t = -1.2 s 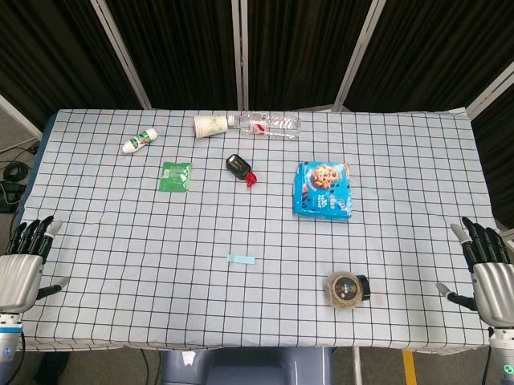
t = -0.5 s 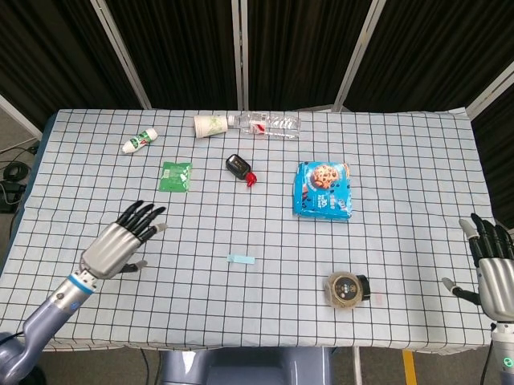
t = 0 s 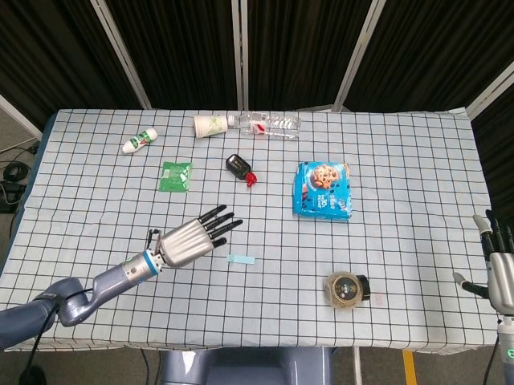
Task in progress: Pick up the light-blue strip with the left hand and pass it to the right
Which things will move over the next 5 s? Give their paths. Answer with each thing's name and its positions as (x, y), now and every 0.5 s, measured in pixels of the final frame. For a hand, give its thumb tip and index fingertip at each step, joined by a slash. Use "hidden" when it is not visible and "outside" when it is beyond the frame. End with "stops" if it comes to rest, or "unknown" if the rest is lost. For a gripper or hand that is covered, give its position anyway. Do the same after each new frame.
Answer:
light-blue strip: (241, 259) (241, 259) (241, 259) (241, 259) (241, 259) (236, 251) (237, 239) (264, 217) (287, 212) stops
left hand: (210, 250)/(224, 241) (222, 256)/(231, 253) (223, 257)/(232, 254) (226, 259)/(234, 255) (228, 260)/(235, 257) (229, 251)/(237, 249) (235, 237)/(242, 235) (258, 214)/(264, 210) (278, 208)/(282, 203) (283, 206)/(287, 200) (284, 204)/(287, 198)
right hand: (454, 274)/(474, 216) (459, 273)/(483, 214) (461, 273)/(484, 214) (462, 273)/(486, 214) (462, 272)/(486, 214) (454, 272)/(475, 214) (431, 269)/(444, 212) (357, 255)/(352, 205) (308, 246)/(304, 209) (292, 232)/(293, 208) (291, 224)/(292, 205)

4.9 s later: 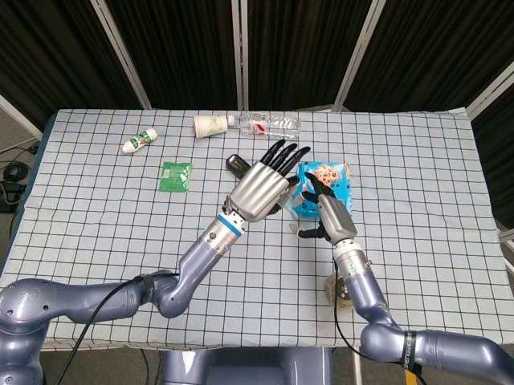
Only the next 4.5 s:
light-blue strip: (289, 209) (289, 210) (292, 209) (293, 210) (294, 212) (300, 212) (313, 217) (318, 231) (300, 241) (300, 241)
small light-blue scrap: hidden hidden hidden hidden hidden hidden (278, 190) (231, 204) (222, 226) (222, 226)
left hand: (284, 204)/(287, 198) (284, 204)/(287, 198) (284, 204)/(288, 199) (284, 205)/(287, 200) (284, 206)/(287, 201) (282, 202)/(286, 197) (269, 192)/(273, 187) (209, 205)/(214, 189) (150, 228)/(159, 171) (97, 246)/(96, 188)
right hand: (291, 225)/(292, 205) (292, 221)/(292, 205) (293, 218)/(294, 205) (294, 217)/(294, 207) (295, 218)/(295, 209) (301, 218)/(302, 210) (316, 222)/(316, 215) (328, 236)/(327, 218) (347, 256)/(345, 199) (405, 252)/(397, 198)

